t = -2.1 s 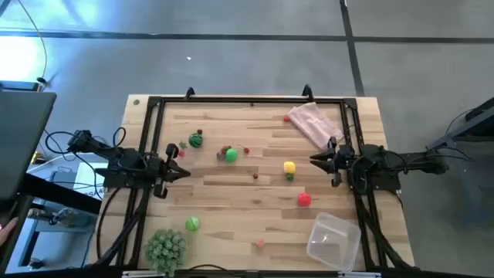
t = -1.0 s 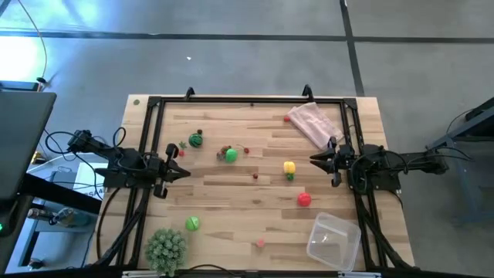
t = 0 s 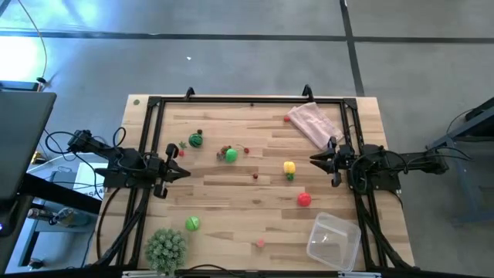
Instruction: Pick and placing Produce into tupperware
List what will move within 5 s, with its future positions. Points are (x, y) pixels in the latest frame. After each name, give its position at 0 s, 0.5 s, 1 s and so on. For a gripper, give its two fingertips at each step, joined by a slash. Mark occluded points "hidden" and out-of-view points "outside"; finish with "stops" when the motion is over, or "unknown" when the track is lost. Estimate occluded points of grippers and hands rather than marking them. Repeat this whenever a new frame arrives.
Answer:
clear plastic container: (333, 242) (333, 242) (333, 242) (333, 242) (333, 242) (333, 242) (333, 242) (333, 242) (333, 242) (325, 239) (310, 228)
robot's left gripper: (190, 174)/(190, 174) (187, 154)/(187, 154) (182, 140)/(182, 141) (176, 144)/(176, 144) (170, 143)/(170, 143) (181, 163)/(181, 164) (186, 162)/(186, 162) (186, 156)/(186, 157) stops
robot's right gripper: (310, 161)/(309, 159) (312, 148)/(313, 146) (322, 140)/(321, 137) (326, 142)/(325, 140) (323, 146)/(322, 143) (292, 172)/(292, 169) (302, 202)/(303, 200) (319, 228)/(321, 226) (324, 228)/(326, 226) (311, 226)/(313, 224) (289, 219)/(290, 217)

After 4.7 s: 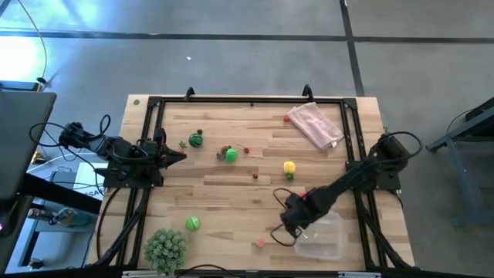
clear plastic container: (320, 235) (304, 223) (289, 211) (278, 195) (270, 182) (267, 172) (265, 166) (265, 166) (260, 168) (253, 177) (251, 184)
red toy apple: (304, 199) hidden (303, 194) (302, 187) (302, 183) stops
small dark red berry: (255, 176) (255, 176) (255, 176) hidden hidden hidden (245, 164) (245, 164) hidden (230, 168) (230, 168)
robot's right gripper: (301, 223)/(303, 220) (283, 214)/(284, 212) (270, 199)/(271, 196) (263, 178)/(264, 176) (258, 161)/(259, 159) (258, 148)/(259, 146) (255, 168)/(256, 166) (252, 168)/(253, 166) (243, 177)/(243, 174) (242, 198)/(243, 195) (254, 204)/(254, 201)

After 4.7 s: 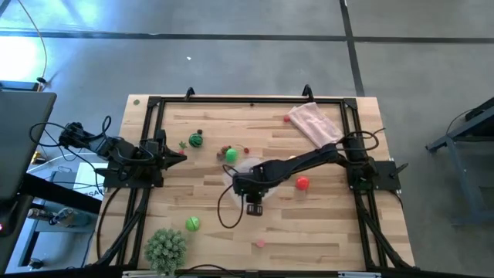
robot's right gripper: (249, 201)/(249, 198) (254, 204)/(254, 201) (252, 197)/(252, 194) (273, 166)/(274, 163) (303, 152)/(305, 150) (303, 178)/(305, 177) (303, 175)/(305, 174) (305, 177)/(312, 174) (299, 183)/(311, 179) (296, 187)/(309, 182) (294, 186)/(306, 181)

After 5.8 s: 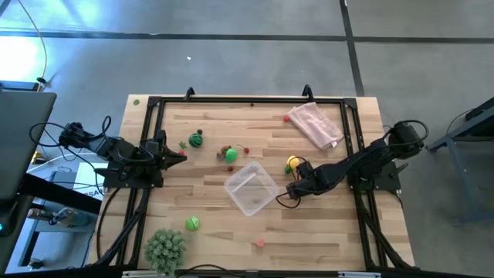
red toy apple: hidden hidden hidden hidden hidden hidden (273, 174) hidden hidden (254, 185) (254, 186)
robot's right gripper: (295, 188)/(307, 183) (296, 187)/(306, 183) (296, 187)/(306, 182) (296, 187)/(305, 181) (293, 185)/(302, 179) (286, 177)/(295, 168) (267, 178)/(274, 167) (254, 188)/(259, 177) (250, 189)/(255, 179) (250, 191)/(254, 181) (252, 193)/(253, 182)

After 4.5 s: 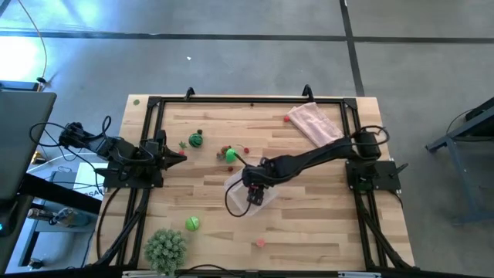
robot's right gripper: (250, 191)/(254, 181) (252, 193)/(253, 182) (251, 192)/(253, 181) (251, 192)/(254, 180) (251, 193)/(253, 180) (263, 181)/(267, 167) (278, 159)/(286, 147) (283, 146)/(296, 142) (285, 152)/(298, 155) (286, 154)/(298, 160) (286, 159)/(297, 166)

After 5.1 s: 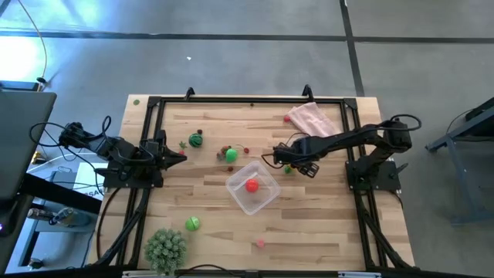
yellow toy pineapple: (292, 164) (292, 164) (292, 164) (291, 164) (286, 155) (270, 132) (259, 156) (255, 175) (255, 186) stops
robot's right gripper: (285, 160)/(296, 167) (286, 160)/(296, 168) (286, 159)/(296, 166) (287, 160)/(294, 165) (279, 151)/(288, 154) (266, 134)/(275, 130) (254, 160)/(258, 151) (255, 188)/(256, 179) (258, 195)/(257, 186) (262, 199)/(258, 190) (263, 196)/(259, 187)

